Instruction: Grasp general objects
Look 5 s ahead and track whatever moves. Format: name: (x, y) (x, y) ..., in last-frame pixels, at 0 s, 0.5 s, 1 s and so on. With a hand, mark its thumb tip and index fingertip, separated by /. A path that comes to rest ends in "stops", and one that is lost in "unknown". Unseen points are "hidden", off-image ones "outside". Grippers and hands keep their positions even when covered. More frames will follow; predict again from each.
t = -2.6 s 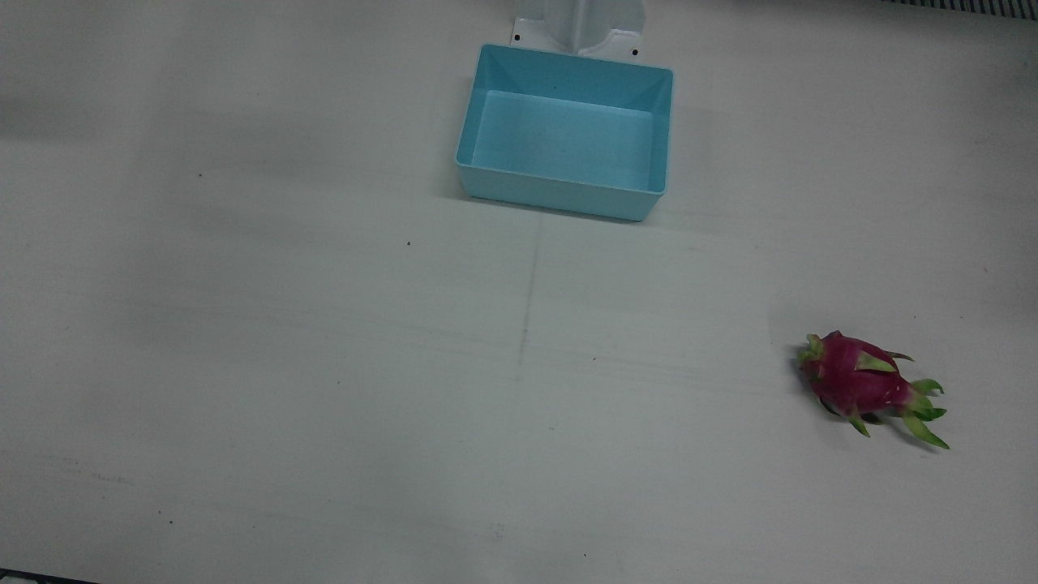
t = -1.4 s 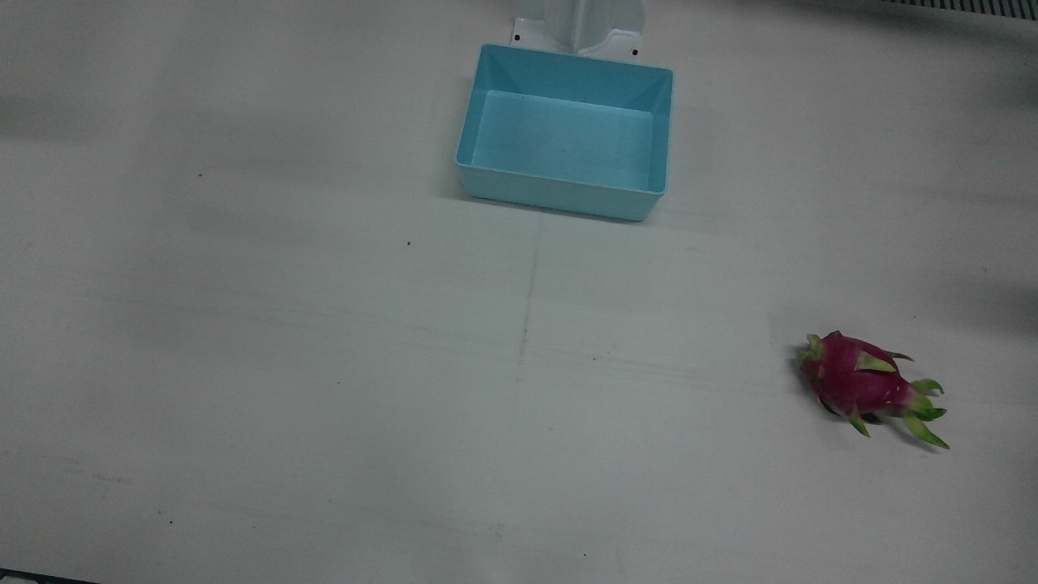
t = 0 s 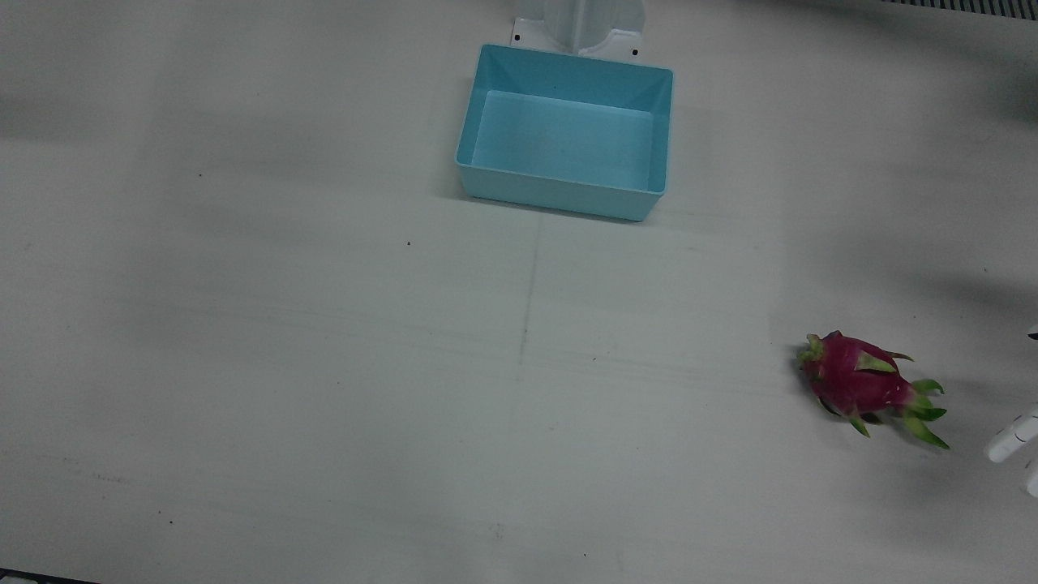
white five-fingered robot hand: (1027, 337)/(993, 454) (981, 350)/(931, 444) (949, 359)/(890, 438) (955, 353)/(907, 444) (961, 348)/(924, 450) (959, 346)/(931, 455) (936, 354)/(904, 456) (913, 363)/(876, 457) (902, 367)/(865, 456) stops

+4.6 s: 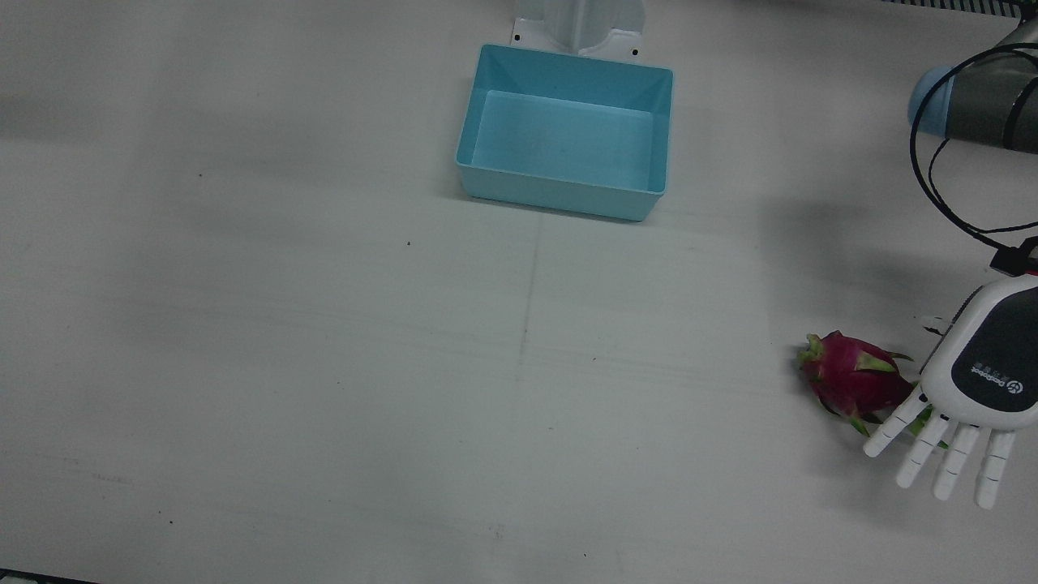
pink dragon fruit: (866, 383) (866, 381) (866, 379) (865, 377) (860, 373) (858, 364) (856, 355) (854, 353) (850, 349) (845, 344) (819, 321)
white five-fingered robot hand: (902, 367)/(869, 451) (899, 364)/(858, 450) (897, 362)/(847, 450) (891, 358)/(834, 447) (876, 350)/(816, 438) (877, 346)/(827, 423) (879, 341)/(838, 409) (877, 335)/(836, 406) (874, 330)/(834, 400) (871, 324)/(830, 391) (855, 305)/(806, 371)

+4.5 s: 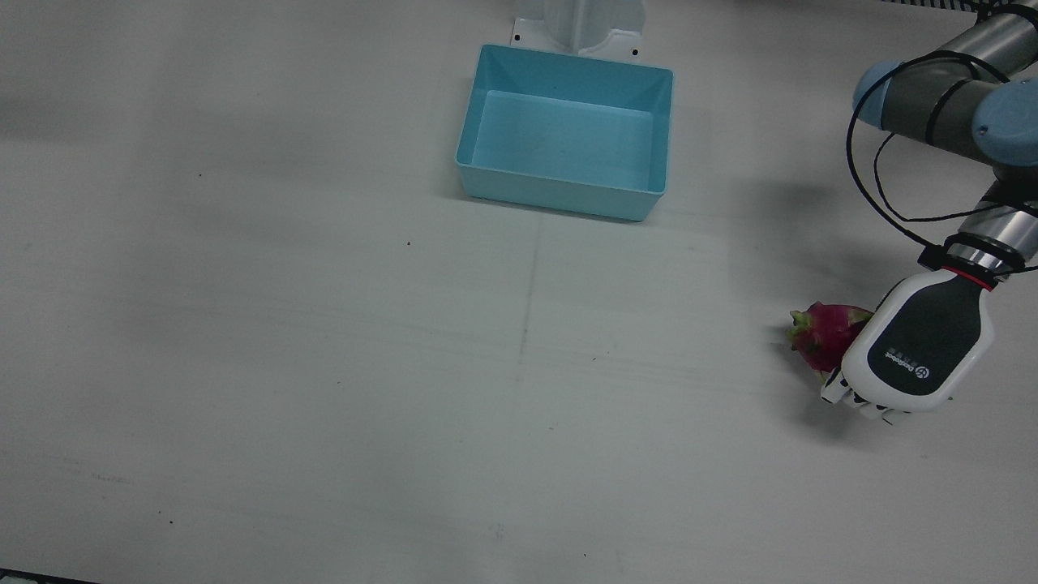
pink dragon fruit: (845, 344) (819, 321) (766, 273) (741, 204) (686, 133) (637, 109) (595, 131) (553, 154) stops
white five-fingered robot hand: (871, 324)/(830, 391) (855, 305)/(806, 371) (808, 260)/(740, 321) (793, 193)/(704, 250) (737, 127)/(641, 154) (686, 76)/(592, 85) (642, 40)/(557, 45) (597, 3)/(522, 5) (654, 11)/(528, 23) (683, 15)/(530, 32) outside

